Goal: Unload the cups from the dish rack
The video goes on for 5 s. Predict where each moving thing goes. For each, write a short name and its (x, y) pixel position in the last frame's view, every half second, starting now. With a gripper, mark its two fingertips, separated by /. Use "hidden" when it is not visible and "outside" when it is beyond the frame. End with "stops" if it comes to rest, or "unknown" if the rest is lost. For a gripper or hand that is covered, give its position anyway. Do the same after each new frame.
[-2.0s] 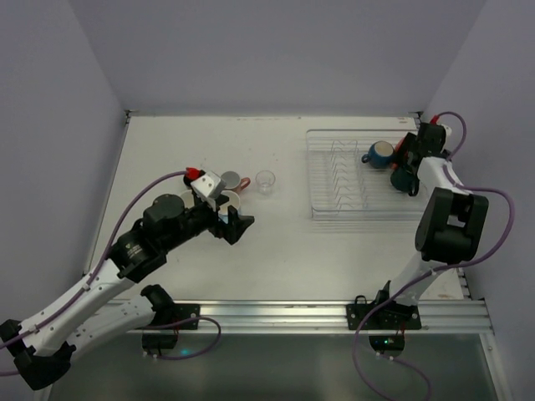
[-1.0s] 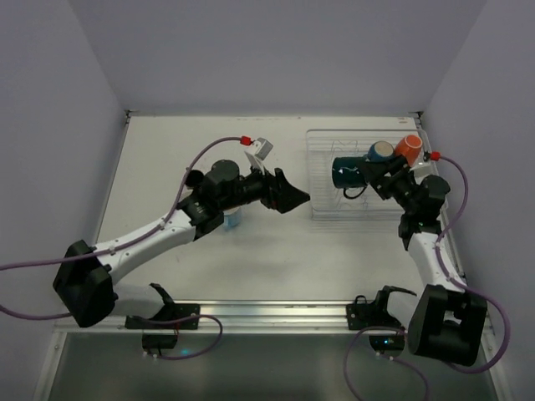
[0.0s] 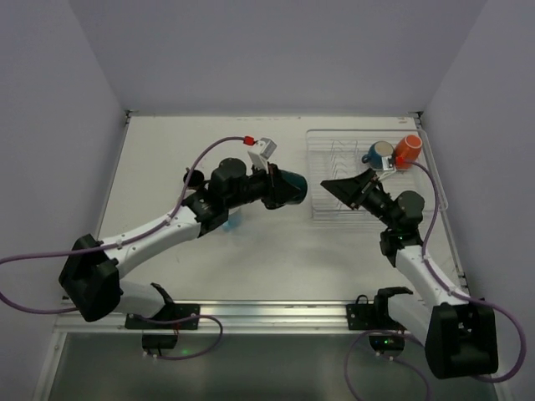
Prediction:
dark green mug: (289, 188) (277, 208) (271, 218) stops
orange mug: (407, 151) (407, 151) (407, 151) (407, 151) (405, 154) (405, 155) (405, 155) (405, 155) (401, 169) (401, 175) (398, 175)
robot's left gripper: (297, 190)/(299, 191) (286, 223)/(288, 225) (275, 218)/(290, 227) (271, 188)/(297, 203) (233, 186)/(259, 205) (227, 198)/(253, 217) (228, 197)/(254, 216) (228, 197)/(254, 216) (241, 195)/(266, 214) (272, 198)/(294, 214) (245, 188)/(269, 208)
robot's right gripper: (323, 181)/(327, 185) (330, 187)/(345, 189) (334, 187)/(352, 191) (358, 156)/(382, 167) (392, 142)/(416, 156) (401, 132)/(426, 145) (398, 142)/(421, 152) (402, 140)/(422, 148) (407, 139)/(418, 145) (402, 145)/(411, 151) (394, 165)/(417, 177)

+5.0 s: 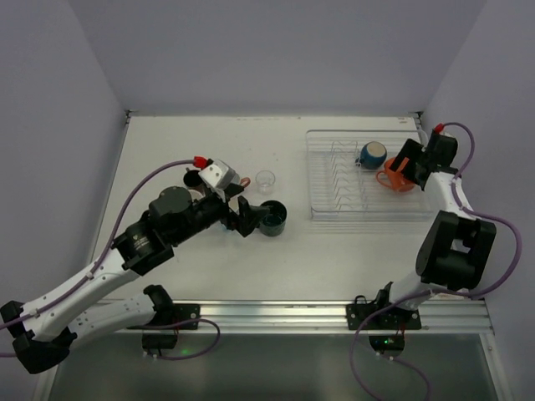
orange mug: (398, 175) (398, 174) (397, 173) (398, 170) (389, 164) (353, 179) (319, 204) (315, 210) (295, 213) (231, 219) (203, 248)
robot's left gripper: (244, 188)/(268, 208) (235, 194)/(259, 217) (239, 195)/(262, 218) (241, 196)/(265, 218) (250, 198)/(273, 219) (285, 171)/(306, 193) (310, 172)/(330, 189) (320, 186)/(330, 193) (323, 194)/(325, 195) (233, 208)/(236, 209) (208, 239)/(211, 239)
robot's right gripper: (394, 167)/(417, 179) (386, 180)/(410, 191) (386, 175)/(410, 185) (387, 174)/(409, 182) (395, 150)/(420, 160) (328, 192)/(342, 192) (312, 208)/(321, 203) (311, 210)/(321, 204) (309, 214)/(320, 203) (311, 216)/(322, 204) (312, 217)/(324, 205)

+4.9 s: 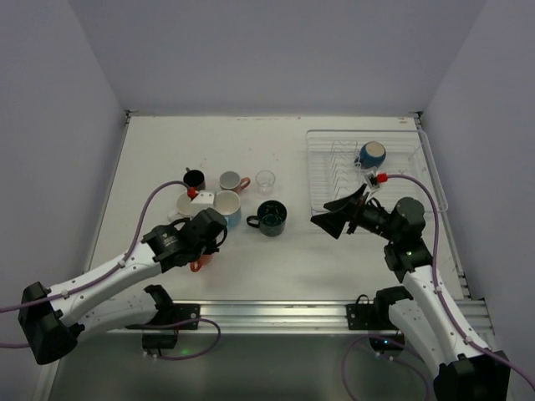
round dark blue mug: (372, 155) (372, 155) (372, 155) (372, 155) (372, 156) (367, 161) (361, 166) (353, 172) (326, 185) (307, 193) (302, 188)
robot's left gripper: (208, 238)/(211, 238) (211, 235)/(218, 234) (205, 223)/(231, 221) (210, 179)/(240, 191) (222, 193)/(250, 210) (221, 190)/(248, 206) (237, 191)/(260, 208) (279, 190)/(295, 203) (294, 184)/(305, 193) (303, 185)/(308, 188) (309, 185)/(310, 186)
robot's right gripper: (312, 217)/(324, 205) (313, 215)/(326, 204) (324, 193)/(345, 192) (364, 146)/(391, 157) (366, 141)/(393, 148) (363, 152)/(386, 158) (371, 157)/(395, 166) (343, 172)/(358, 179) (320, 188)/(321, 187) (309, 193)/(306, 194) (306, 195)/(303, 193)

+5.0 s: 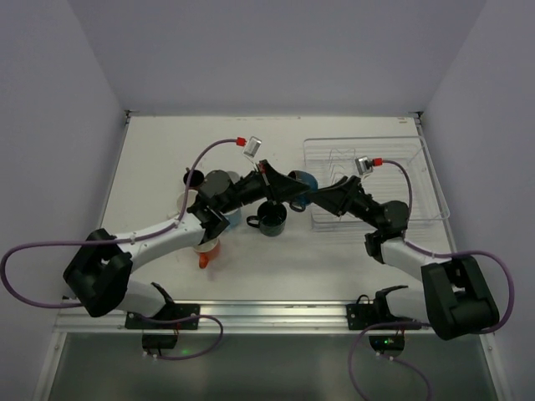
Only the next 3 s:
round dark blue mug: (302, 188) (279, 186) (253, 236) (242, 254) stops
robot's left gripper: (309, 185)/(309, 185) (289, 186)/(291, 187) (258, 239)/(259, 240) (256, 256)/(258, 257) (250, 256)/(260, 261) (257, 209)/(284, 225) (173, 142)/(208, 157)
robot's right gripper: (306, 195)/(303, 193) (303, 209)/(304, 203) (310, 209)/(324, 202) (313, 211)/(329, 204) (314, 209)/(331, 202) (332, 196)/(354, 188) (406, 197)/(435, 187)

